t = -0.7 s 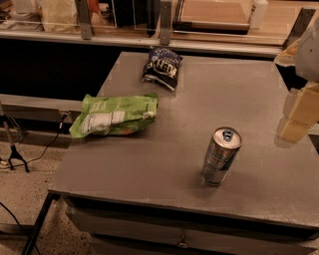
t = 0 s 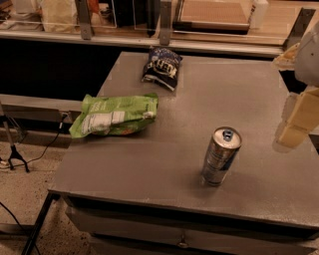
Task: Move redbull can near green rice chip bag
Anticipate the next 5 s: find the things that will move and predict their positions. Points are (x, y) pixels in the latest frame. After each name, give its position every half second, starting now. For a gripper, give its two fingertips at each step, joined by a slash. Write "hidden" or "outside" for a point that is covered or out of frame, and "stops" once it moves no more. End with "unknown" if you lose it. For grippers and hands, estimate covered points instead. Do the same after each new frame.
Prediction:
Red Bull can: (221, 156) (221, 156) (221, 156) (221, 156) (221, 156) (220, 154) (218, 151) (215, 145) (204, 125) (191, 107) (184, 105)
robot gripper with yellow fingers: (281, 148)/(274, 65) (264, 162)/(252, 77) (247, 176)/(231, 89) (233, 184)/(216, 97) (224, 172)/(213, 107) (219, 156)/(212, 120) (218, 152)/(211, 123) (214, 147)/(207, 118) (201, 124)/(196, 99) (186, 103)/(184, 82) (179, 100)/(177, 81)

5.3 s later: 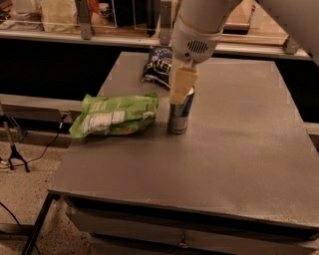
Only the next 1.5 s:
Red Bull can: (180, 108) (179, 102) (176, 102) (173, 102)
robot gripper with yellow fingers: (176, 102)/(174, 83) (175, 97)/(173, 79) (173, 97)/(172, 78) (175, 109)/(174, 67)

